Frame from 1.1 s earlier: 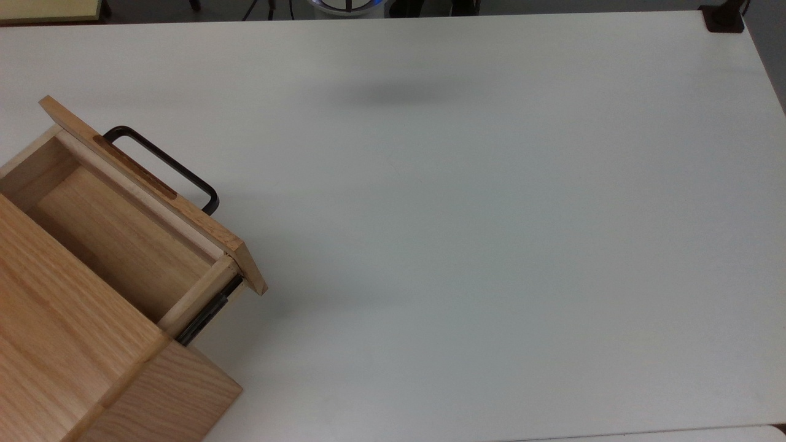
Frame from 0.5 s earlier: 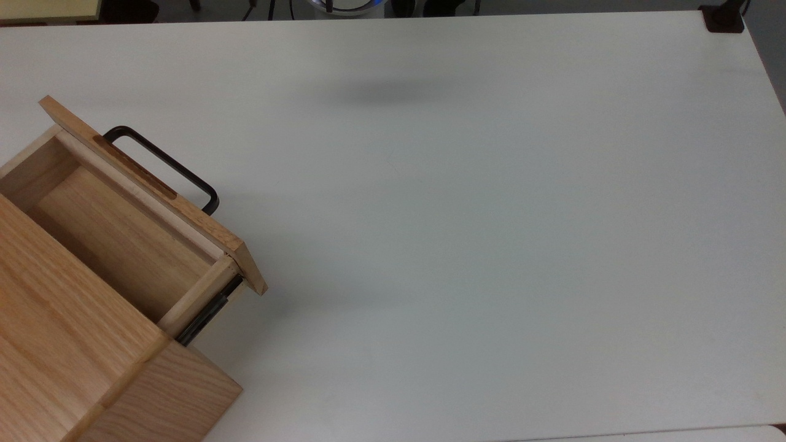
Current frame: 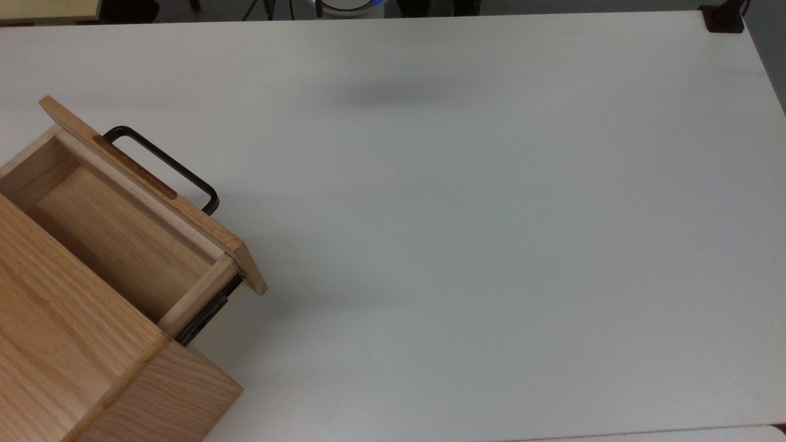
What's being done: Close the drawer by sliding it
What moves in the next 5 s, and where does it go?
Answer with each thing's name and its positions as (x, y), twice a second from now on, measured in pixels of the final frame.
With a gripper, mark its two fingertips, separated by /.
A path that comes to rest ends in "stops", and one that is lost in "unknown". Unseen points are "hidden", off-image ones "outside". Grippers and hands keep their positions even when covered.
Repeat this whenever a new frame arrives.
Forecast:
wooden drawer with black handle: (115, 233) (115, 233) (115, 233) (115, 233) (115, 233) (75, 271) (40, 303) stops
gripper: (271, 9)/(319, 13) (291, 34)/(293, 34) (289, 95)/(289, 95) (237, 150)/(237, 150) (204, 182)/(204, 182) (145, 220)/(145, 220) (98, 244)/(99, 245) (97, 247)/(97, 248) (231, 230)/(231, 230) (309, 113)/(309, 113) (315, 61)/(320, 62)

